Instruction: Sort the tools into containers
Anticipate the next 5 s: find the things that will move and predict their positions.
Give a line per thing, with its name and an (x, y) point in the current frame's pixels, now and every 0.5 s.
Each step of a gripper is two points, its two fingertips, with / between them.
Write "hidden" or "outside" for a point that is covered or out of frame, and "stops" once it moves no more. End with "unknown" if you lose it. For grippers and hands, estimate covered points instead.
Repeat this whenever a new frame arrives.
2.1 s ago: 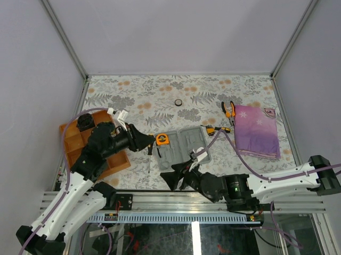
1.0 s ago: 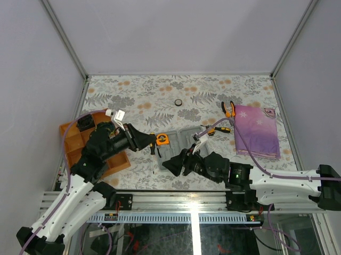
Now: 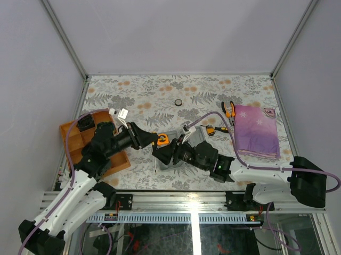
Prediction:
black and yellow screwdriver: (155, 149) (158, 149) (161, 149) (176, 147) (193, 145) (195, 146) (196, 147) (195, 148) (185, 147) (183, 150) (182, 151)
gray plastic tool case: (182, 148) (182, 148) (182, 148) (182, 148) (182, 148) (182, 148) (181, 150) (178, 155) stops
orange tape measure: (163, 139) (163, 139) (163, 139) (163, 139) (163, 139) (162, 139) (161, 139) (158, 144) stops
robot's left gripper: (156, 135)/(158, 135) (157, 137)/(159, 137) (157, 137)/(160, 137) (151, 139)/(158, 137) (149, 148)/(156, 146) (152, 151)/(155, 150) (153, 150)/(154, 150) (150, 156)/(151, 155) (148, 156)/(153, 154) (147, 152)/(154, 150) (146, 151)/(153, 149)
robot's right gripper: (153, 152)/(158, 148) (153, 148)/(156, 147) (155, 148)/(157, 148) (179, 142)/(182, 142) (192, 143)/(194, 143) (193, 144)/(195, 144) (194, 145)/(196, 145) (193, 146)/(195, 146) (182, 145)/(184, 144) (181, 148)/(184, 148) (180, 150)/(183, 150)

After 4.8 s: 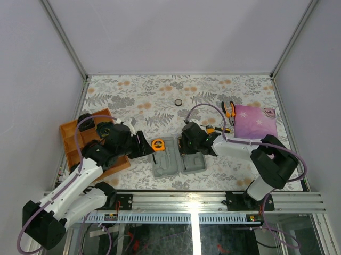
black and yellow screwdriver: (182, 151) (181, 151) (181, 152) (181, 152) (180, 152) (179, 150) (177, 148) (176, 148) stops
gray plastic tool case: (178, 156) (178, 156) (178, 156) (178, 156) (177, 156) (175, 154) (174, 152) (174, 152) stops

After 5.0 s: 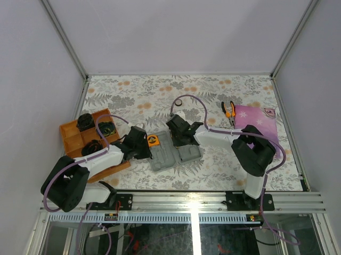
black and yellow screwdriver: (176, 145) (182, 155) (182, 155) (182, 155) (181, 155) (180, 152) stops
gray plastic tool case: (174, 149) (178, 157) (178, 157) (178, 156) (178, 156) (176, 154) stops
orange tape measure: (153, 140) (160, 143) (160, 143) (160, 143) (160, 143) (158, 142) stops
robot's right gripper: (178, 147)/(179, 147) (184, 153)/(186, 153) (185, 156)/(192, 152) (184, 159)/(191, 154) (183, 158)/(188, 154) (182, 155)/(184, 155) (183, 155)/(189, 152) (181, 145)/(191, 138) (177, 145)/(184, 142) (175, 143)/(180, 141) (178, 143)/(181, 142)

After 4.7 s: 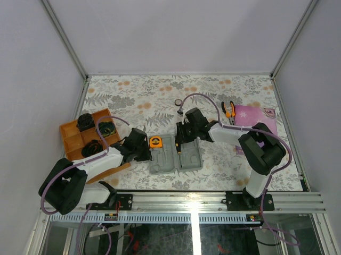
robot's right gripper: (176, 142)/(179, 141) (178, 140)/(179, 139) (178, 141)/(182, 140) (179, 146)/(184, 144) (183, 146)/(186, 144) (179, 149)/(186, 144) (176, 146)/(182, 144) (174, 143)/(179, 142) (172, 142)/(179, 141) stops

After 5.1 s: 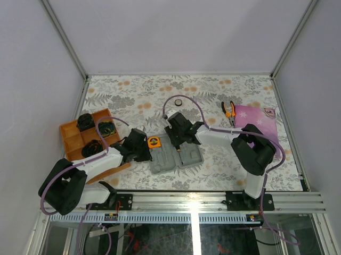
robot's right gripper: (173, 143)/(178, 140) (179, 145)/(183, 143) (184, 144)/(184, 143) (181, 144)/(184, 143) (177, 144)/(181, 143) (178, 144)/(181, 143) (179, 143)/(180, 142) (185, 160)/(189, 160) (179, 167)/(183, 168) (178, 167)/(182, 169) (180, 168)/(180, 168)

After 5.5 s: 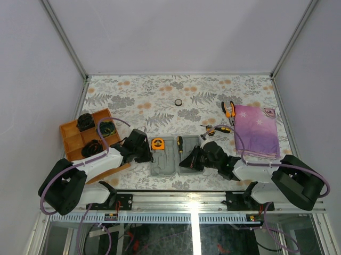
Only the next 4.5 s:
robot's right gripper: (180, 164)/(180, 164) (180, 165)/(180, 165) (178, 162)/(184, 164) (180, 150)/(183, 149) (181, 152)/(184, 151) (180, 150)/(183, 150) stops

